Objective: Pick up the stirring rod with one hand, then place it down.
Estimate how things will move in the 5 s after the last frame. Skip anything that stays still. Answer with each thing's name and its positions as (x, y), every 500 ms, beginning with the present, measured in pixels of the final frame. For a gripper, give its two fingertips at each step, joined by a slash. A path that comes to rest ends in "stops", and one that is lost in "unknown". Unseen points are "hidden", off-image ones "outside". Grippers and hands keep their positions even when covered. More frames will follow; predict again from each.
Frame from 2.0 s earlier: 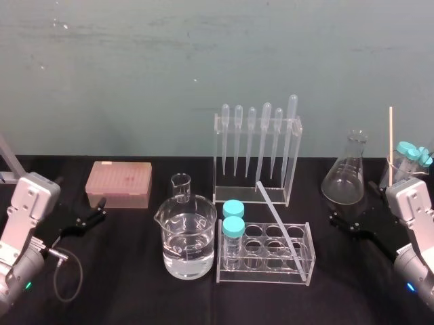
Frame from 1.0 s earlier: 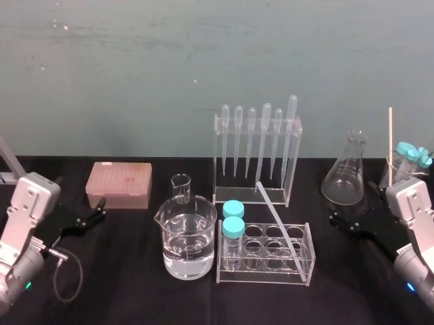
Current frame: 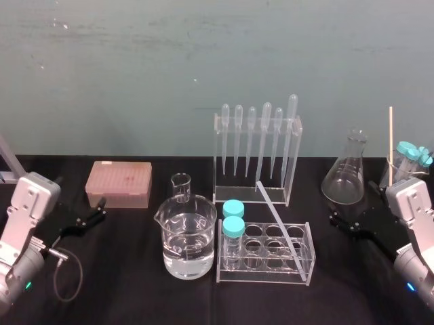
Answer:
translucent stirring rod: (281, 231) (281, 231) (281, 231) (281, 231) (281, 231) (281, 231) (281, 231) (281, 231) (283, 231) (288, 187) (300, 163)
robot's right gripper: (329, 203)/(366, 184) (330, 203)/(367, 184) (311, 176)/(350, 150) (247, 201)/(276, 170) (242, 211)/(268, 188) (242, 211)/(268, 187) (245, 209)/(265, 190) (252, 203)/(260, 195) (257, 200)/(259, 198) (265, 153)/(268, 151) (285, 130)/(288, 128)

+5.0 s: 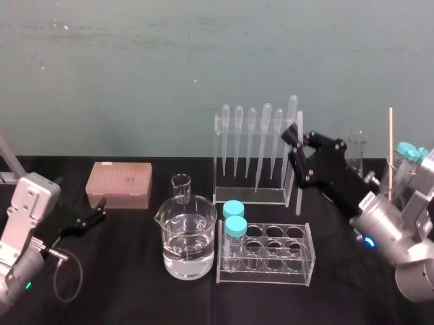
translucent stirring rod: (300, 163) (304, 178) (303, 179) (303, 179) (303, 179) (303, 179) (303, 179) (303, 179) (303, 179) (299, 186) (293, 199)
robot's right gripper: (285, 130)/(288, 128) (288, 145)/(291, 143) (288, 145)/(290, 143) (287, 145)/(290, 143) (287, 145)/(290, 143) (287, 145)/(290, 142) (287, 145)/(290, 142) (287, 145)/(290, 142) (287, 145)/(290, 142) (286, 147)/(288, 145) (276, 164)/(278, 162)

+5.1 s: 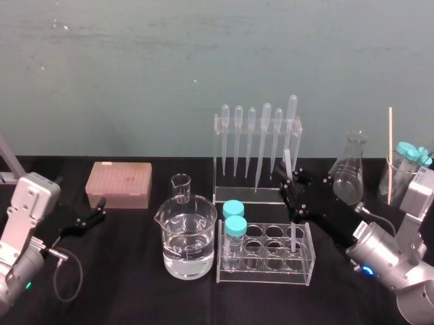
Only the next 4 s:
translucent stirring rod: (292, 201) (288, 217) (287, 225) (286, 226) (283, 230) stops
robot's right gripper: (274, 168)/(276, 166) (267, 185)/(270, 183) (264, 193)/(266, 191) (261, 193)/(267, 187) (254, 198)/(272, 181) (253, 185)/(280, 159) (327, 171)/(363, 160) (330, 205)/(364, 197) (330, 203)/(365, 195)

